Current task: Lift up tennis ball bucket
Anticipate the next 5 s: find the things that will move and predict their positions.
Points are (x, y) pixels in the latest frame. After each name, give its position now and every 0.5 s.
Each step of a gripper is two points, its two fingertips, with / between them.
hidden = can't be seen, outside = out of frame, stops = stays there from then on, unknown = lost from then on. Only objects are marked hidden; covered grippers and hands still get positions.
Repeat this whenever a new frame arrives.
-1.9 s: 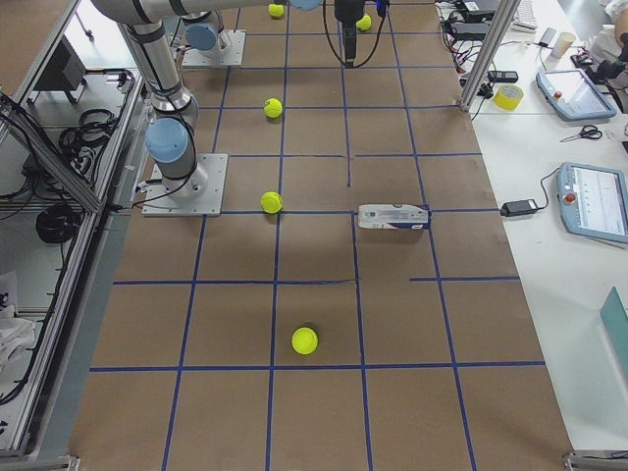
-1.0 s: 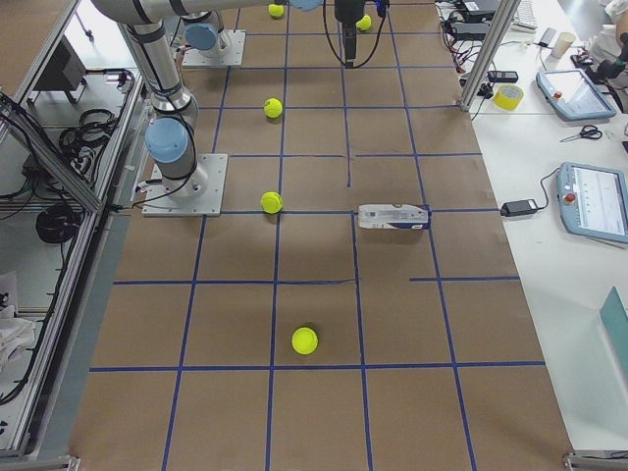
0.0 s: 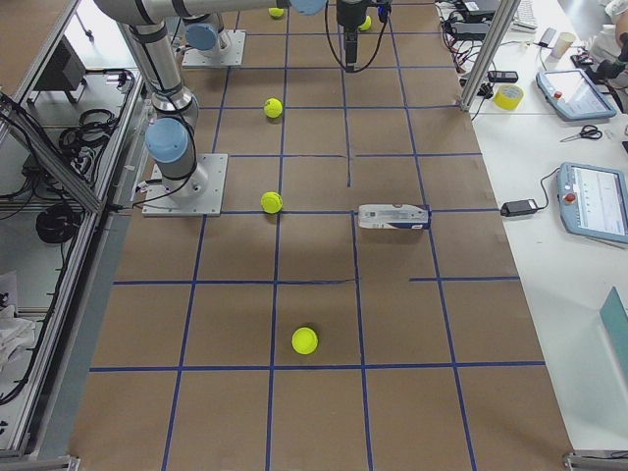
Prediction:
white tennis ball can: (394, 217) (394, 217) (394, 217) (394, 217) (394, 217) (394, 217) (396, 210) (399, 203) (402, 196) (399, 163) (392, 130)
robot's right gripper: (348, 52)/(349, 71) (358, 70)/(357, 90) (386, 127)/(384, 148) (403, 177)/(403, 200) (402, 196)/(404, 218) (397, 210)/(399, 233) (395, 212)/(397, 234) (395, 215)/(396, 231) (402, 199)/(404, 211) (400, 159)/(408, 172) (389, 127)/(401, 136)

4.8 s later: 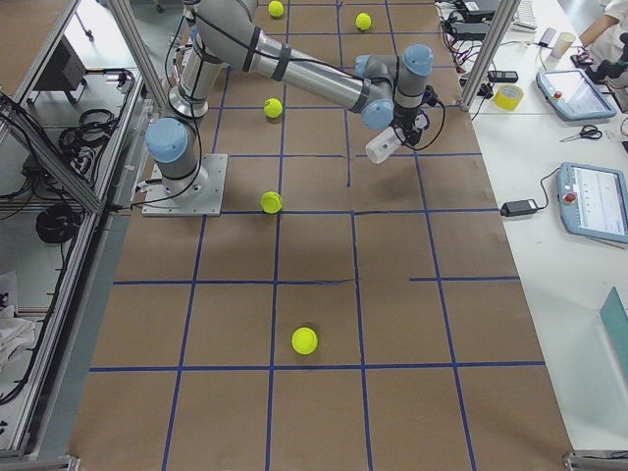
white tennis ball can: (396, 138) (381, 110) (365, 82) (354, 79) (347, 77) stops
robot's left gripper: outside outside outside outside outside outside outside outside outside outside outside/(335, 2)
robot's right gripper: (393, 138)/(404, 148) (379, 104)/(391, 110) (362, 84)/(375, 87) (346, 78)/(359, 80) (341, 78)/(355, 78) (337, 76)/(356, 77) (334, 75)/(355, 77) (335, 72)/(356, 74) (338, 61)/(360, 65) (351, 58)/(375, 66) (351, 58)/(373, 72)

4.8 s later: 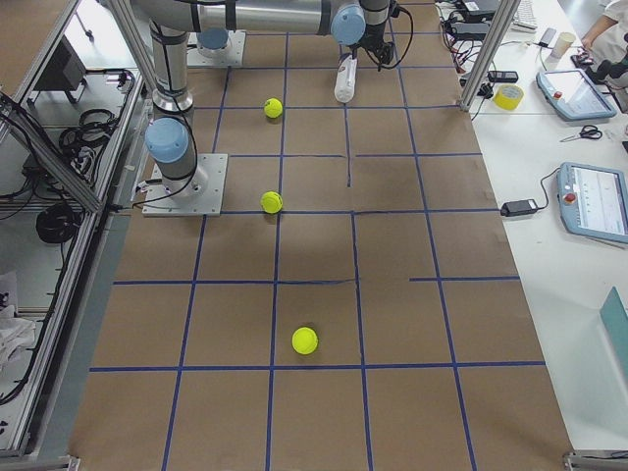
white tennis ball can: (345, 79) (345, 79) (345, 79) (345, 79) (345, 79) (346, 78) (354, 64) (363, 49) (367, 48) (370, 51) (372, 53)
robot's left gripper: outside (344, 16)/(343, 18) (352, 33)/(349, 33) (353, 47)/(352, 44) (351, 57)/(349, 54) (346, 63)/(345, 60) (352, 59)/(352, 59) (363, 37)/(363, 37) (370, 21)/(370, 21) (374, 32)/(374, 32) (373, 44)/(373, 44)
robot's right gripper: (354, 59)/(378, 71) (344, 54)/(364, 71) (341, 52)/(354, 71) (337, 48)/(340, 68) (335, 49)/(333, 69) (333, 50)/(329, 69) stops

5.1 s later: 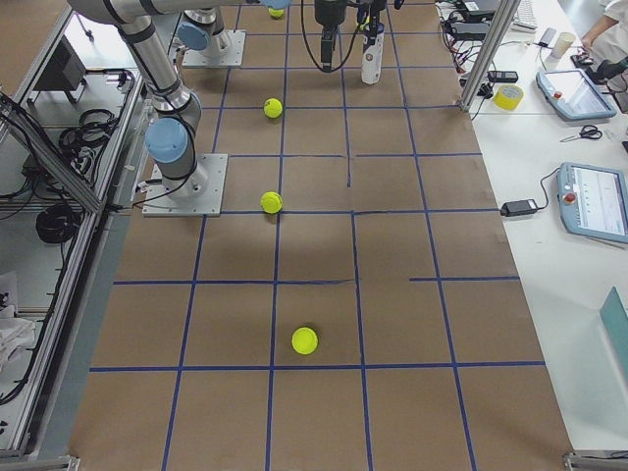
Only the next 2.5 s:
robot's left gripper: (372, 44)/(372, 44) (372, 33)/(372, 42) (367, 7)/(366, 18) outside outside outside
robot's right gripper: (331, 52)/(327, 72) (336, 50)/(332, 69) (339, 46)/(338, 65) (342, 46)/(341, 65) (346, 47)/(345, 67) (345, 51)/(344, 70)

